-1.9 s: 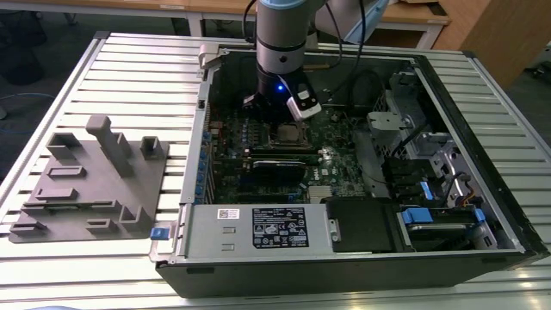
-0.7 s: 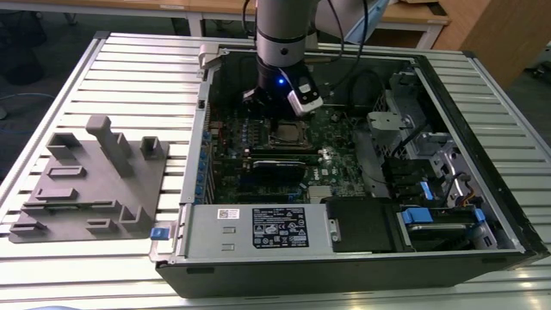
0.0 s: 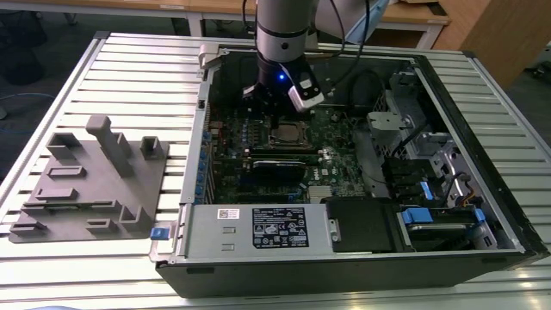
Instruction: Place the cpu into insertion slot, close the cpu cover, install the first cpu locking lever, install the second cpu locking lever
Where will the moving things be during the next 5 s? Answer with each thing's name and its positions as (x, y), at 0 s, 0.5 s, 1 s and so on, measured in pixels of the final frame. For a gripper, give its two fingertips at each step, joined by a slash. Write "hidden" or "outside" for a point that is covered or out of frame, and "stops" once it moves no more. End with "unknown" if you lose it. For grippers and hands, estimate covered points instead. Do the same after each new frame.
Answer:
gripper: (276, 132)/(276, 132) (278, 132)/(278, 132) (281, 132)/(281, 132) (287, 132)/(287, 132) stops

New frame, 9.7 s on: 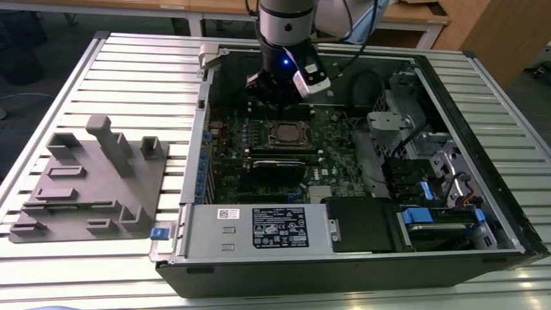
gripper: (282, 123)/(281, 123) (282, 122)/(281, 122) (279, 123)/(278, 123) (274, 123)/(274, 123) (272, 123)/(272, 123) (272, 122)/(272, 122) (272, 119)/(272, 119) (272, 119)/(272, 119) (270, 119)/(270, 119) (265, 119)/(264, 119) (258, 120)/(258, 120)

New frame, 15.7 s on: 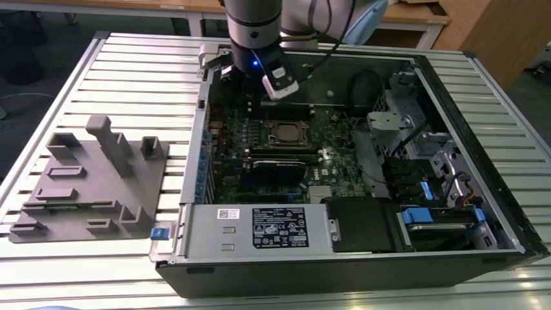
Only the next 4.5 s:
metal cpu locking lever: (264, 111) (269, 110) (275, 110) (282, 112) stops
gripper: (260, 110)/(260, 110) (267, 110)/(267, 110) (274, 110)/(274, 110) (274, 110)/(274, 110) (275, 112)/(275, 112) (285, 114)/(285, 114) stops

